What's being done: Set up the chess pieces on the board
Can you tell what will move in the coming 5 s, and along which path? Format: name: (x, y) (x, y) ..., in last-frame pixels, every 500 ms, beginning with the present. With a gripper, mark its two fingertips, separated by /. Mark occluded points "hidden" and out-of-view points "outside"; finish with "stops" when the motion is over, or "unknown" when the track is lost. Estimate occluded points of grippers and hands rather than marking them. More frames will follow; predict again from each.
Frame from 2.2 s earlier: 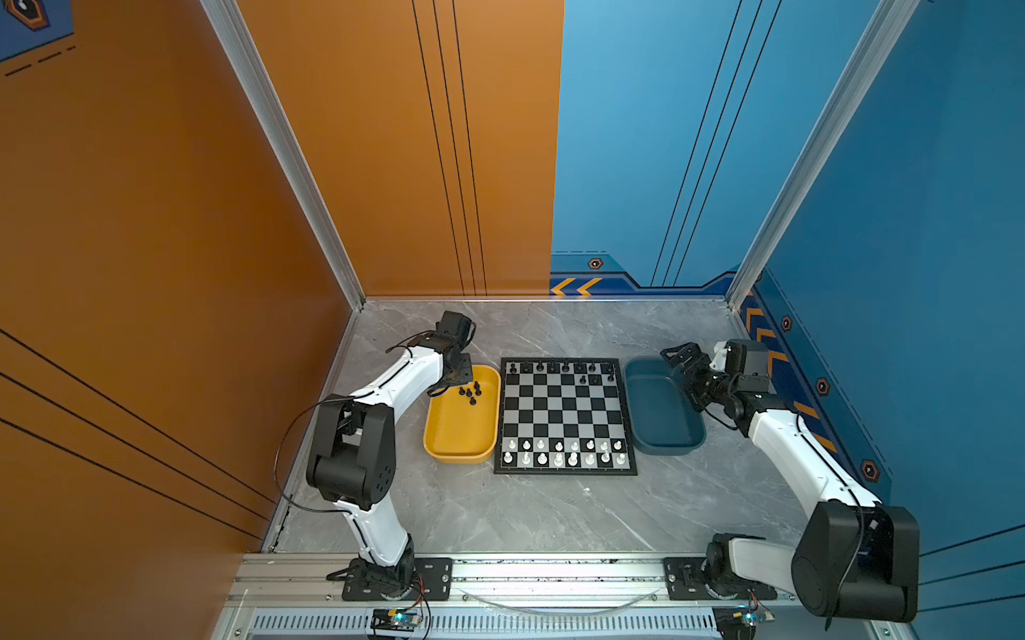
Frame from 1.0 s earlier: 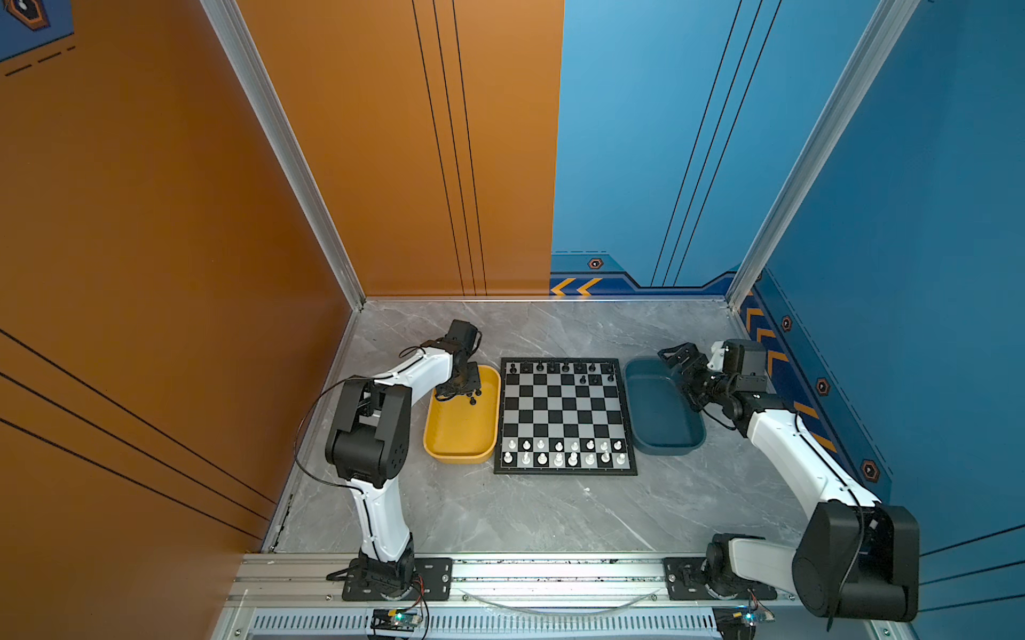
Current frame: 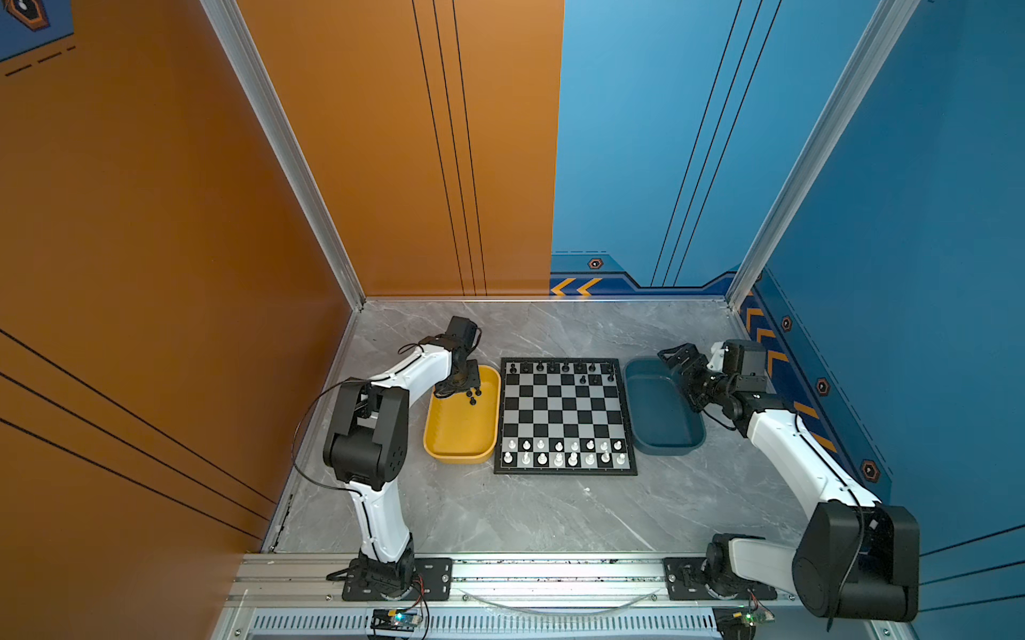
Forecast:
robot's left gripper: (462, 387)/(464, 387) (516, 354)/(517, 354) (562, 375)/(564, 375) (570, 380)/(572, 380) (569, 380)/(571, 381) (570, 379)/(571, 380) (567, 380)/(573, 381) (563, 382)/(571, 384) (543, 366)/(554, 369) (467, 389)/(479, 389) (467, 395)/(479, 394)

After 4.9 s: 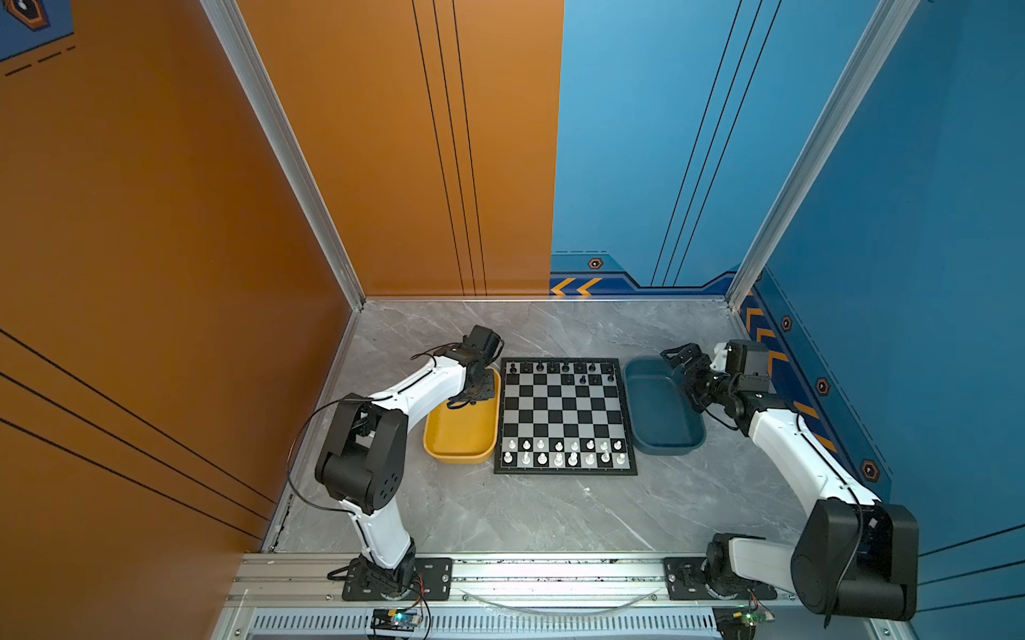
robot's left gripper: (467, 393)/(479, 392) (466, 398)/(475, 397) (469, 400)/(475, 400) (473, 400)/(474, 400) (482, 383)/(484, 383) (531, 373)/(533, 373) (554, 371)/(555, 371) (554, 380)/(556, 381) stops

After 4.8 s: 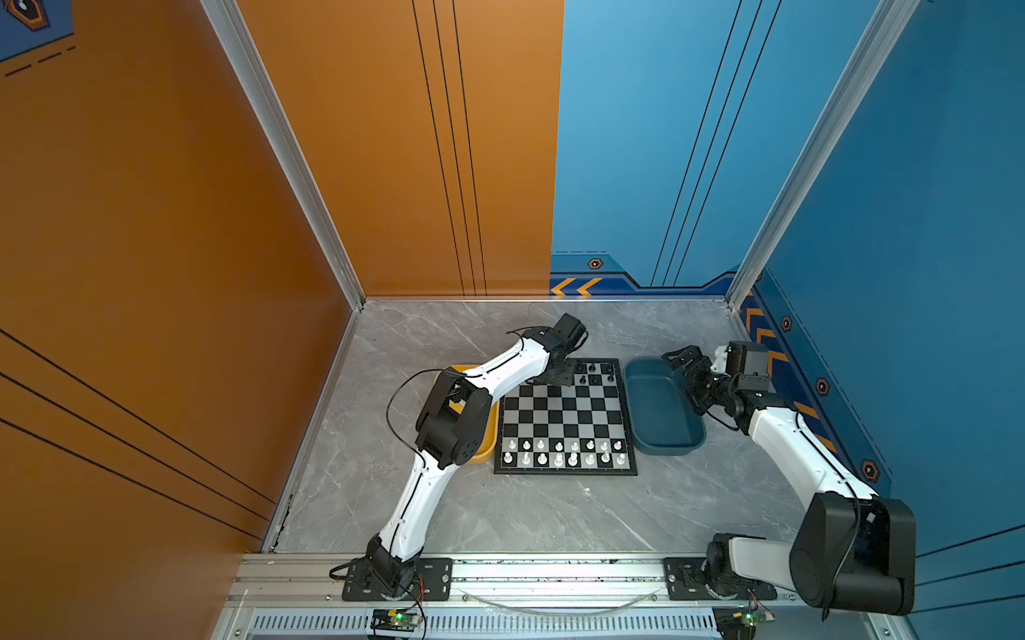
robot's left gripper: (555, 378)/(558, 379) (553, 379)/(559, 381) (551, 381)/(560, 384) (542, 382)/(553, 385) (498, 375)/(511, 377) (467, 388)/(480, 387) (461, 390)/(473, 389) stops

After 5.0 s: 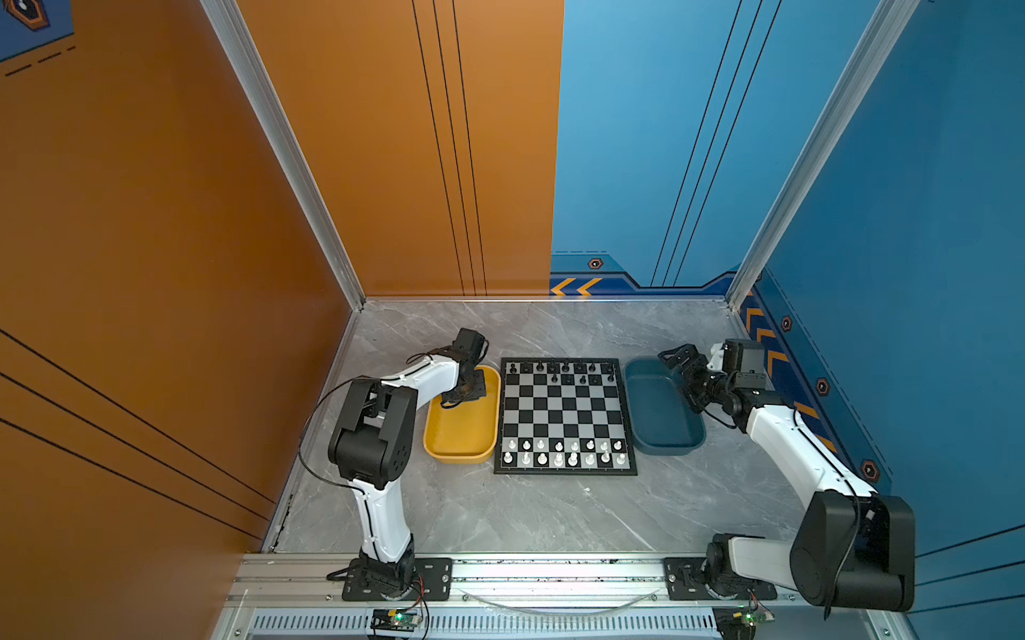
robot's left gripper: (464, 395)/(471, 394) (464, 394)/(471, 393) (466, 394)/(469, 393) (467, 391)/(469, 390) (482, 381)/(484, 381) (523, 375)/(526, 376) (536, 381)/(538, 382) stops

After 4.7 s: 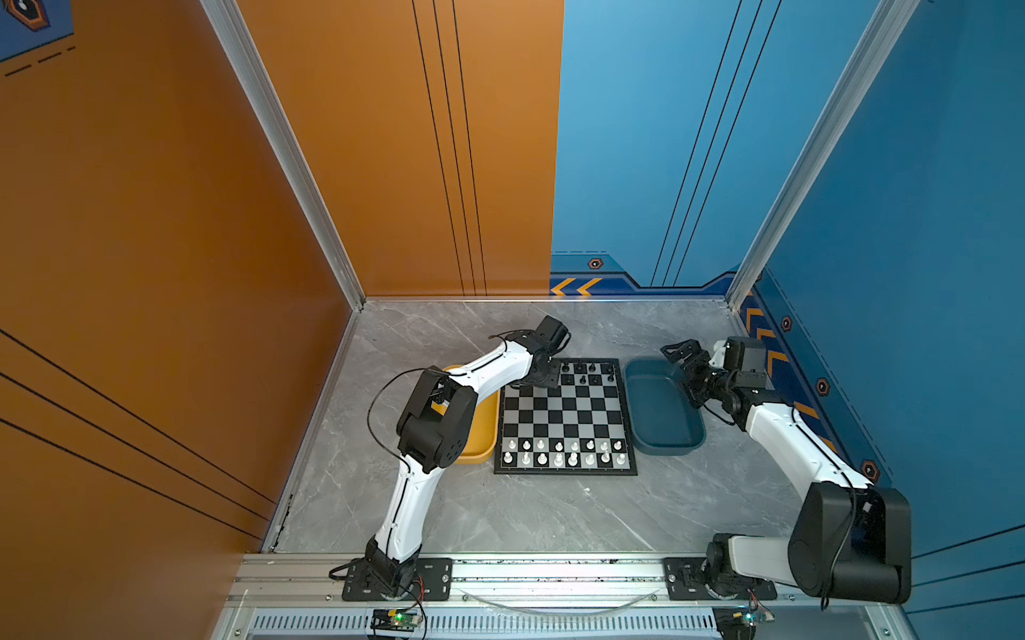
robot's left gripper: (541, 380)/(543, 380) (539, 380)/(544, 381) (535, 381)/(545, 383) (533, 378)/(547, 381) (529, 365)/(546, 368) (505, 367)/(523, 369) (468, 386)/(486, 384) (461, 387)/(478, 385) (466, 381)/(483, 379) stops

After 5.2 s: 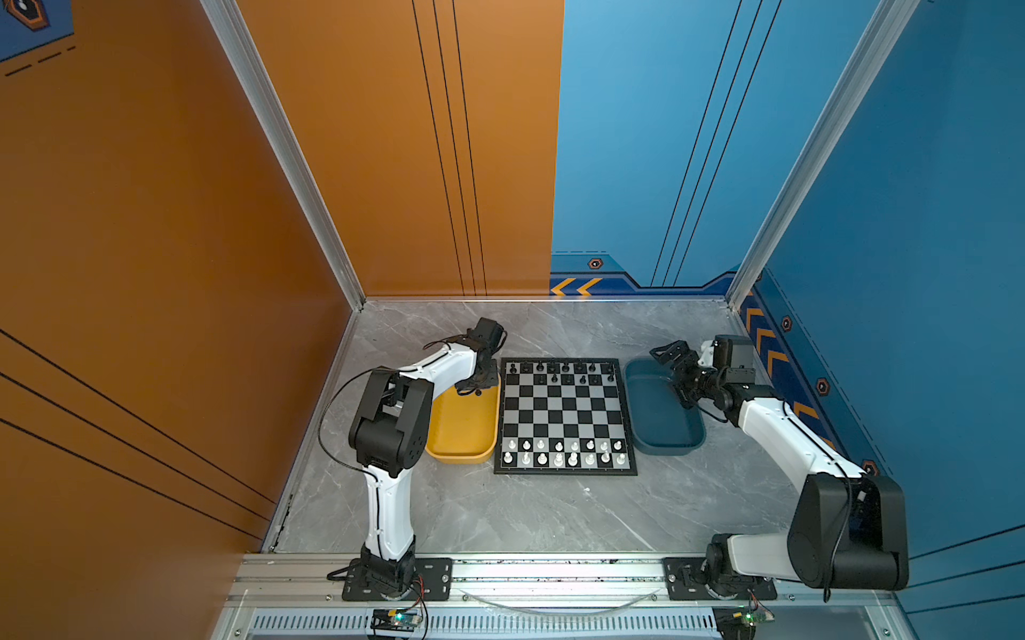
robot's left gripper: (472, 383)/(480, 382) (472, 385)/(476, 385) (473, 384)/(476, 384) (468, 385)/(475, 384) (470, 384)/(474, 384) (470, 379)/(472, 379) (467, 367)/(469, 366) (498, 357)/(500, 357) (527, 371)/(529, 372) stops

